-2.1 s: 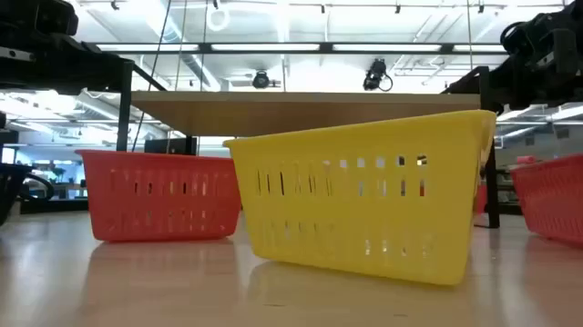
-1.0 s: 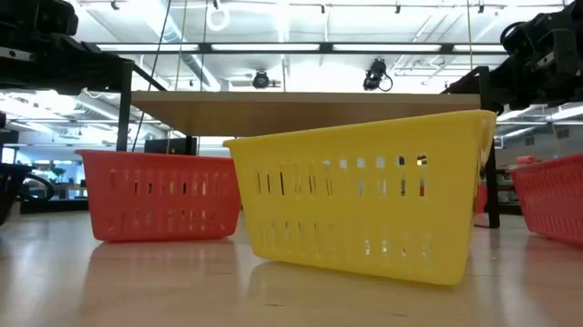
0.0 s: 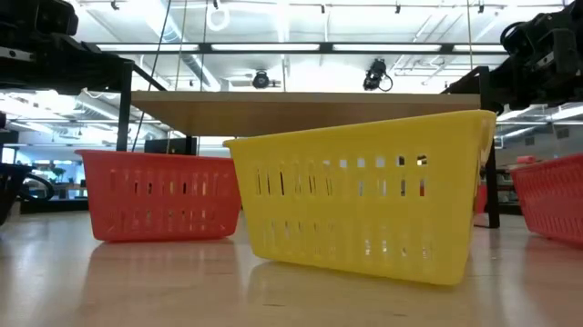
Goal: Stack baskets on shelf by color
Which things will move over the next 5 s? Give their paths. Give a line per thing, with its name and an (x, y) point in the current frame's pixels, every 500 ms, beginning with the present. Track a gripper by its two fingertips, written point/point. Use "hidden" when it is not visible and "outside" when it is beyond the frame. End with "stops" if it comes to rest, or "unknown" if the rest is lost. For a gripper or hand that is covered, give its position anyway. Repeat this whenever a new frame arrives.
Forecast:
robot's left gripper: (135, 69)/(134, 69) (135, 63)/(134, 63) (146, 20)/(146, 19) outside outside outside outside outside outside outside outside
robot's right gripper: (448, 87)/(448, 88) (448, 88)/(448, 88) (448, 88)/(448, 88) (448, 88)/(448, 88) (448, 88)/(448, 88) (449, 54)/(448, 55) outside outside outside outside outside

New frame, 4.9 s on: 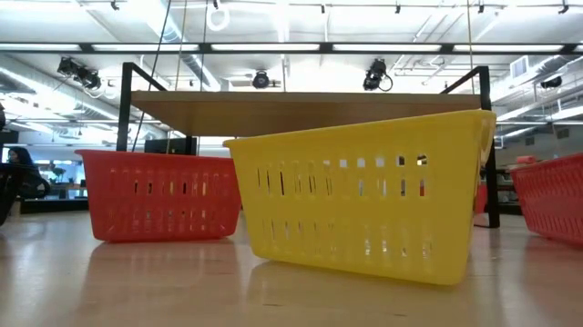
red plastic basket: (565, 199) (565, 199) (565, 199) (565, 199) (565, 199) (565, 199) (565, 199) (564, 199) (574, 198) (557, 120) (457, 19)

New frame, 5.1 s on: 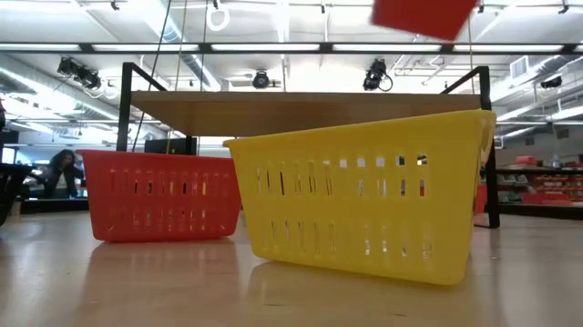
red plastic basket: (428, 3) (372, 30) (387, 60) (390, 74) (394, 75) (396, 75) (398, 75) stops
robot's right gripper: outside (384, 23)/(384, 23) (409, 58)/(409, 59) (411, 64)/(407, 69) (426, 59)/(423, 65) (421, 63)/(420, 65) (424, 20)/(422, 31) outside/(434, 6) outside/(432, 9) outside/(436, 8) outside

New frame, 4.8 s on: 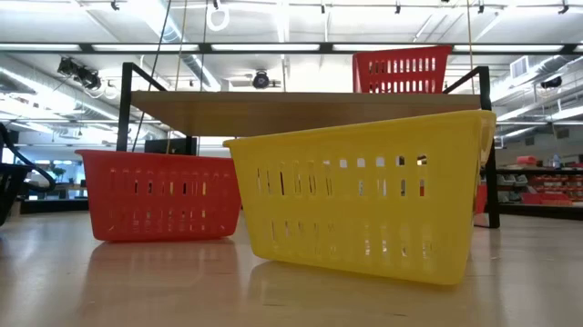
black plastic basket: (5, 193) (5, 193) (5, 193) (5, 193) (6, 185) (73, 75) (172, 27) (218, 67) (210, 74) stops
robot's left gripper: outside outside outside outside outside outside outside (198, 66)/(198, 65) (194, 69)/(192, 68) (190, 71)/(183, 62) (185, 66)/(178, 57)

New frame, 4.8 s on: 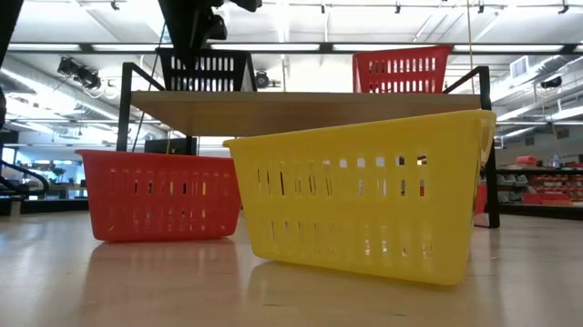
yellow plastic basket: (363, 196) (363, 196) (363, 196) (363, 196) (363, 196) (364, 185) (369, 126) (371, 70) (359, 19) (324, 0) (306, 52)
robot's left gripper: (188, 69)/(182, 60) (190, 56)/(185, 46) outside outside outside (323, 127)/(292, 112) (289, 209)/(273, 208) outside outside outside (302, 43)/(302, 43)

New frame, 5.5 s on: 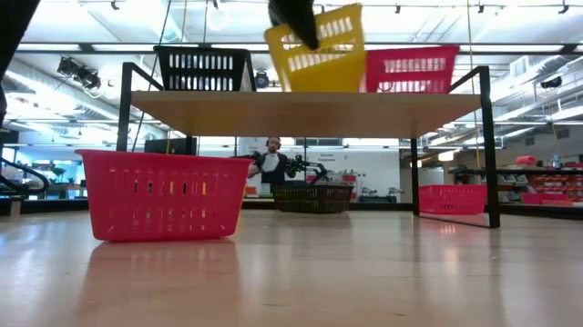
yellow plastic basket: (318, 57) (304, 65) (298, 72) (303, 74) stops
robot's left gripper: (316, 47)/(316, 46) (292, 66)/(292, 65) (298, 67)/(298, 64) (313, 61)/(315, 56) outside outside outside outside (256, 8)/(257, 5) (250, 40)/(251, 37) (248, 48)/(249, 45)
robot's right gripper: outside outside outside outside outside outside outside (432, 2)/(432, 9) (416, 33)/(419, 38) (382, 82)/(386, 86) (384, 94)/(388, 97)

